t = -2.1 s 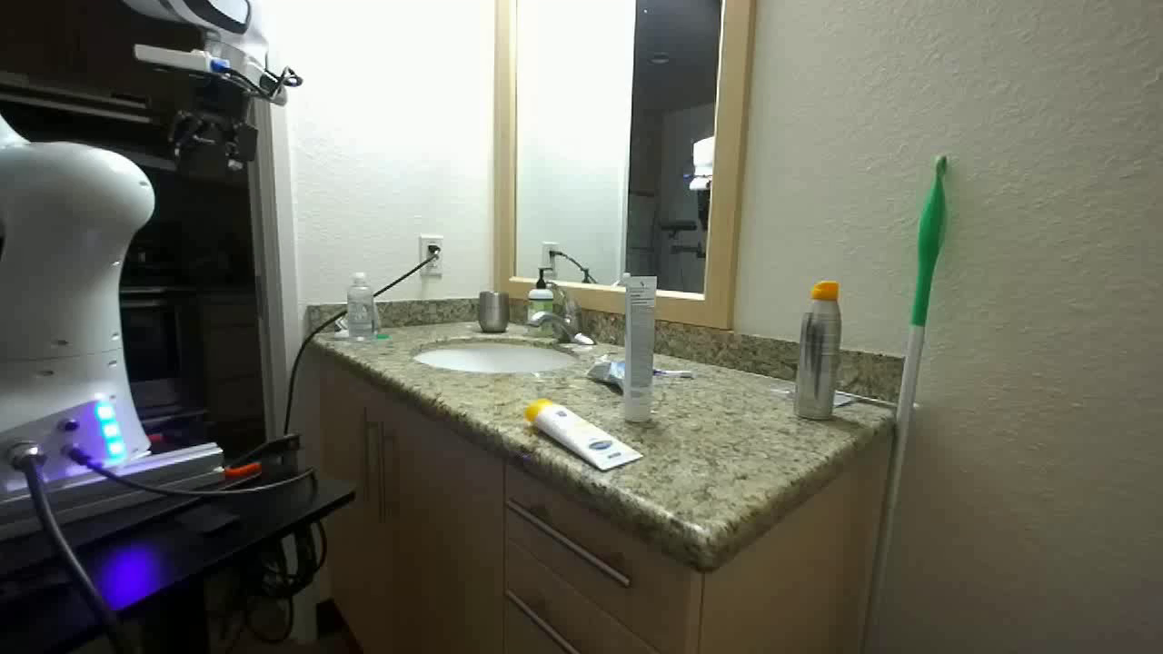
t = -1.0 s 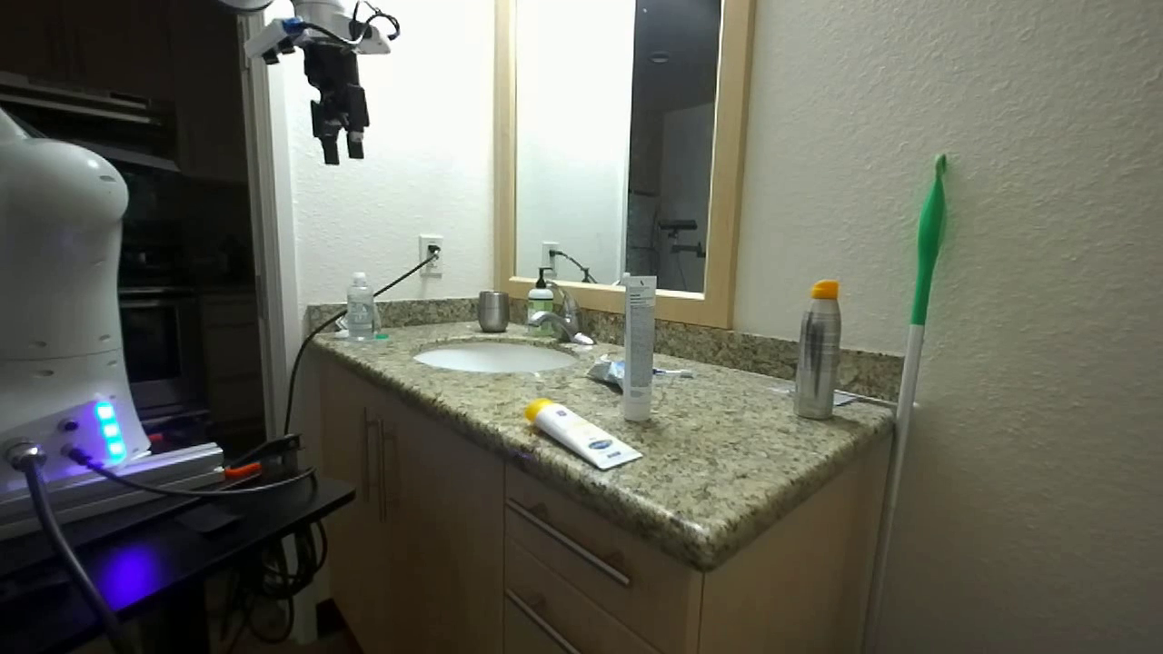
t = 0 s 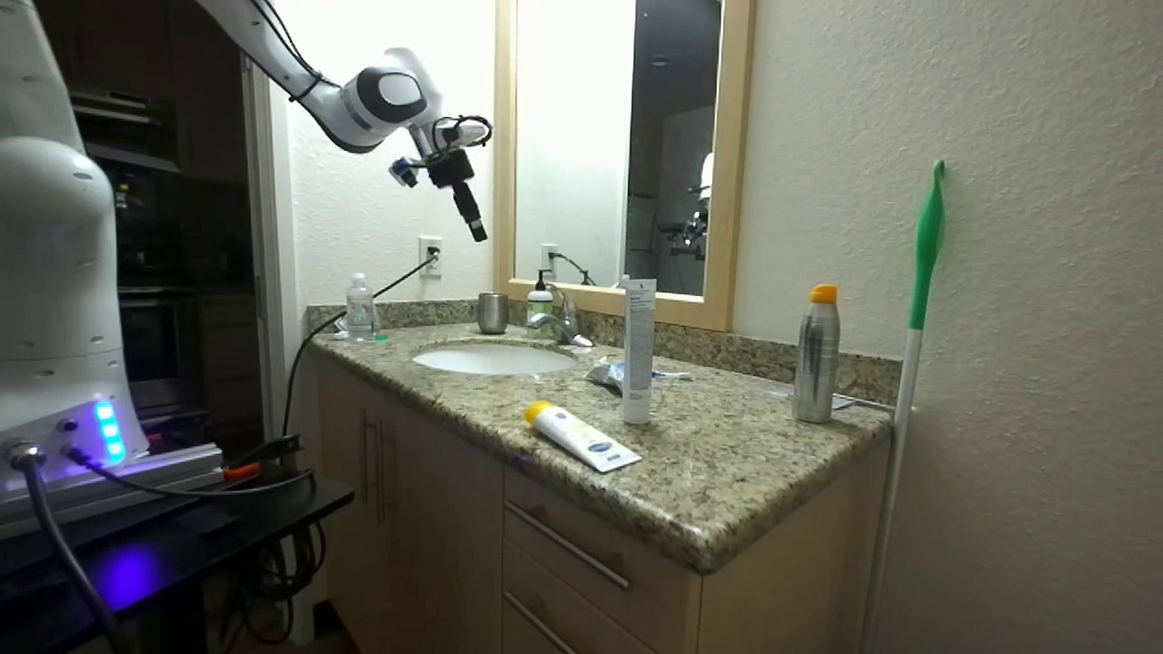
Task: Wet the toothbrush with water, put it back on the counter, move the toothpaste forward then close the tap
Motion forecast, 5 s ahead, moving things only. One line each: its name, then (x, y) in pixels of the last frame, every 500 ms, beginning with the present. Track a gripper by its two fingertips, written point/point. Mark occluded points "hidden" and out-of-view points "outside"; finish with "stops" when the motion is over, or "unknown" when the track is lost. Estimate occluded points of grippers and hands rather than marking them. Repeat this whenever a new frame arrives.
gripper: (484, 238)/(480, 238) (517, 226)/(519, 224) (568, 252)/(576, 249) (556, 287)/(564, 285) (594, 326)/(606, 319) (594, 341)/(606, 334) (583, 345)/(594, 335) (608, 357)/(620, 345) (600, 367)/(613, 356) (598, 370)/(612, 359) (606, 376)/(620, 365)

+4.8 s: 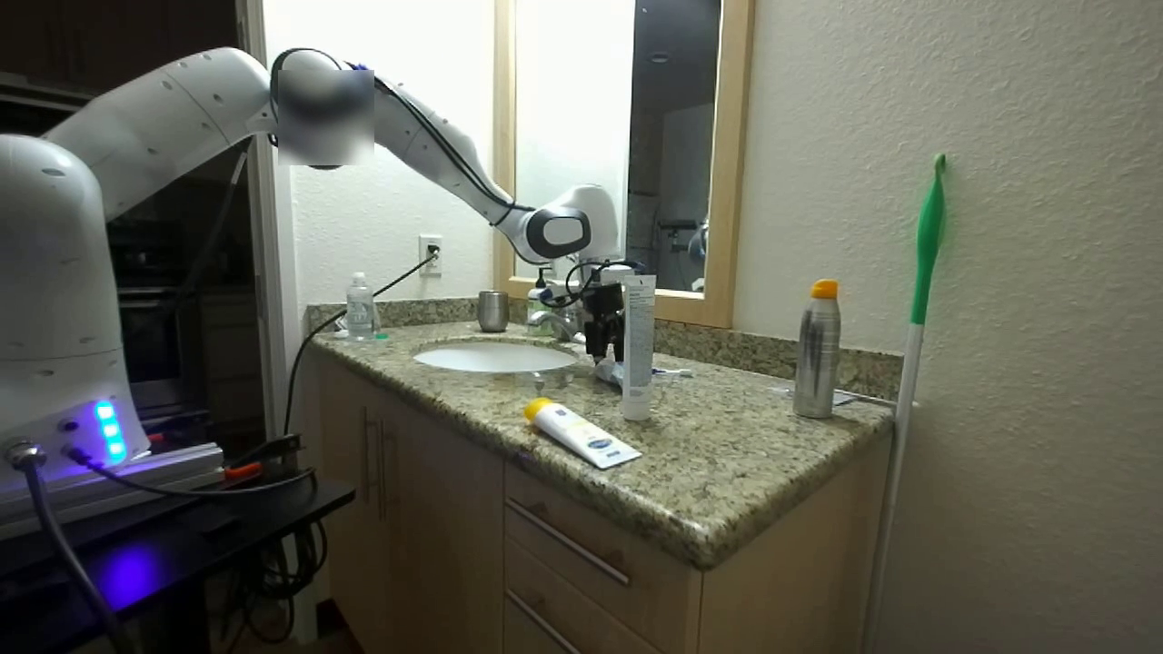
blue toothbrush: (651, 369) (651, 369) (636, 374) (604, 334) (538, 300) (507, 306) (477, 332) (475, 328) (481, 332) (488, 332) (496, 332)
gripper: (604, 375)/(619, 365) (607, 375)/(618, 368) (598, 373)/(601, 371) (576, 330)/(577, 330) (502, 297)/(502, 297) (478, 297)/(479, 297) (443, 326)/(442, 326) (443, 322)/(442, 322) (448, 328)/(447, 327) (460, 330)/(460, 330) (462, 330)/(461, 330)

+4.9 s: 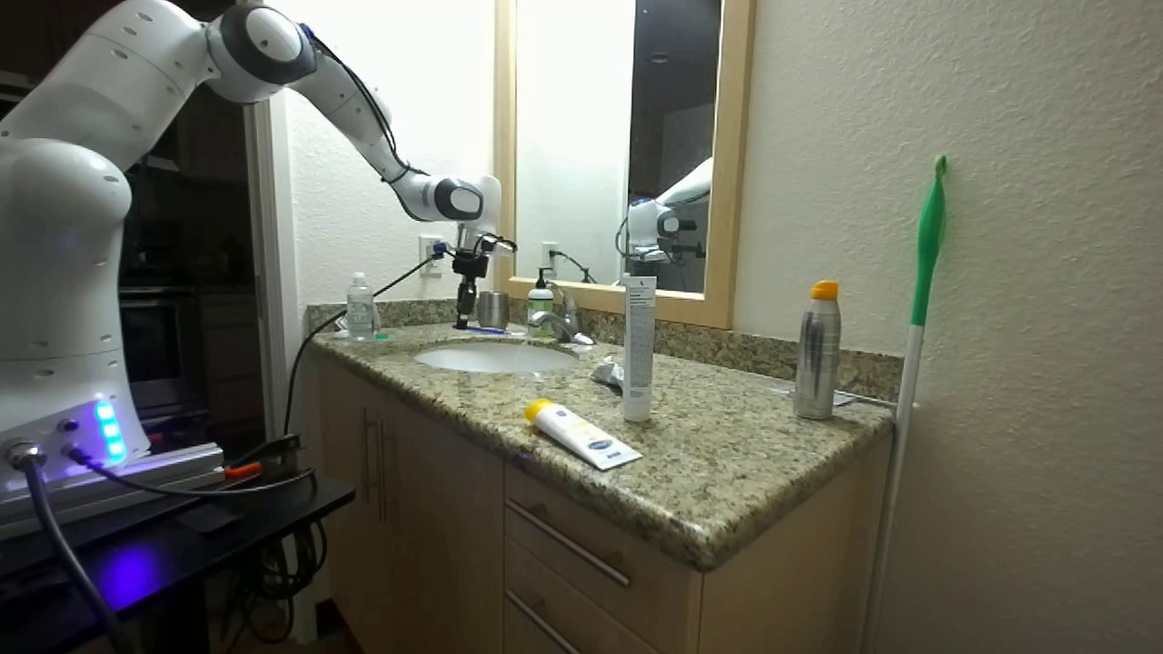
blue toothbrush: (494, 332) (508, 331) (503, 331) (500, 331) (496, 331) (496, 331) (509, 328) (518, 321) (520, 305) (558, 293) (614, 300)
gripper: (462, 330)/(461, 330) (475, 329)/(475, 329) (470, 331)/(469, 330) (463, 330)/(463, 330) (464, 330)/(463, 330) (464, 330)/(463, 330) (472, 326)/(472, 326) (482, 318)/(483, 318) (488, 297)/(489, 297) (525, 287)/(527, 286) (580, 295)/(582, 294)

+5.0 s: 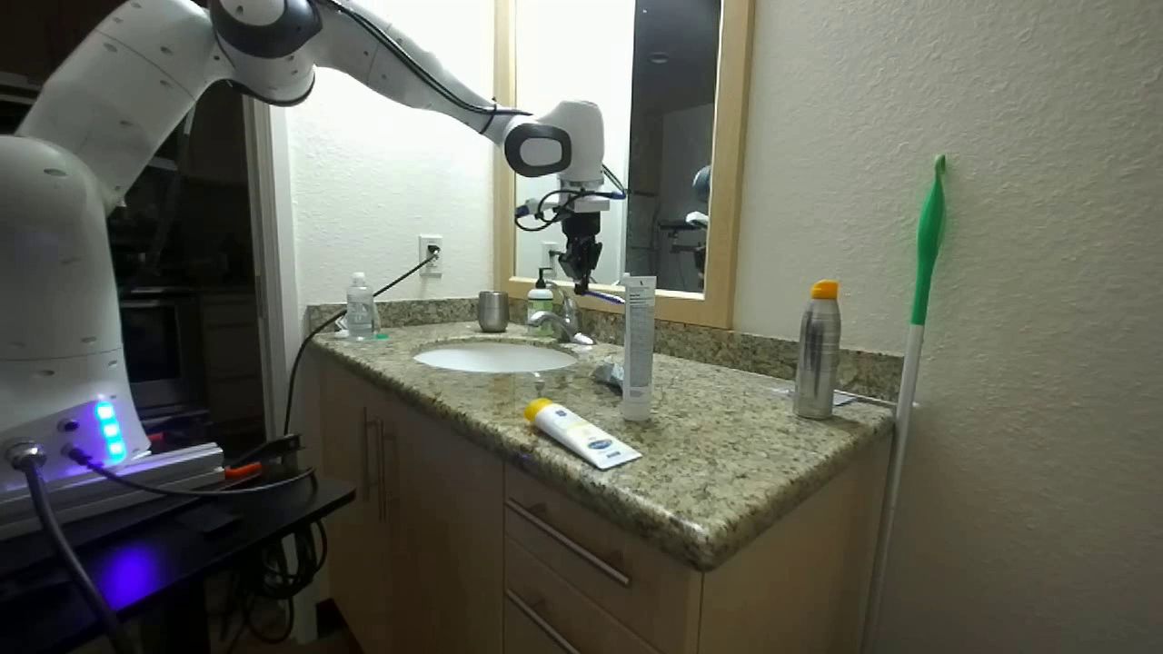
blue toothbrush: (614, 300) (628, 320) (641, 340) (648, 364) stops
gripper: (580, 295)/(582, 294) (603, 324)/(605, 323) (611, 342)/(613, 341) (608, 343)/(617, 338) (601, 327)/(623, 316) (597, 295)/(621, 284) (589, 305)/(617, 300) (591, 332)/(620, 326) (586, 357)/(617, 350) (587, 377)/(618, 369) (593, 382)/(612, 377)

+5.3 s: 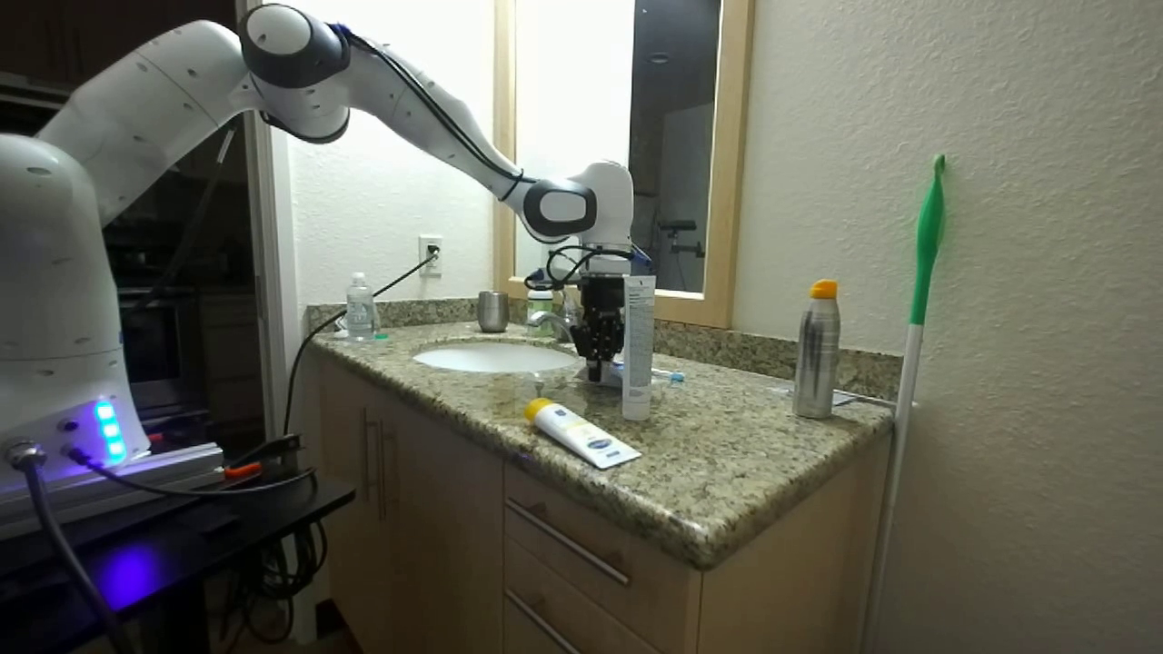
crumpled toothpaste tube: (614, 376) (591, 312) (564, 256) (548, 269) (565, 300) (587, 317) (616, 320) (636, 329) (648, 344) (656, 355) (658, 366)
gripper: (595, 382)/(603, 380) (579, 314)/(582, 315) (539, 251)/(541, 251) (528, 264)/(529, 264) (559, 325)/(560, 324) (583, 294)/(586, 293) (604, 308)/(606, 307) (619, 335)/(621, 333) (633, 343)/(636, 341) (640, 351)/(643, 349) (633, 357)/(648, 349)

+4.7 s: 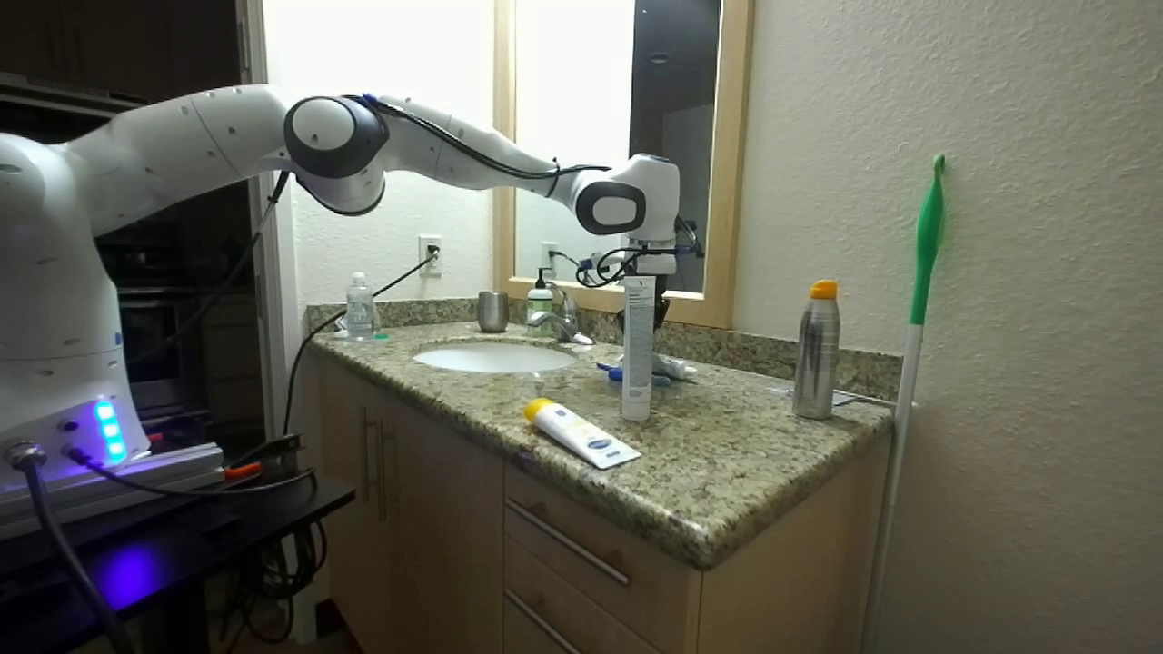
gripper: (637, 356)/(644, 352) (613, 349)/(634, 341) (543, 275)/(566, 278) (523, 256)/(542, 265) (534, 280)/(538, 280) (537, 283)/(535, 278) (550, 277)/(547, 265) (555, 280)/(552, 265) (558, 293)/(556, 278) stops

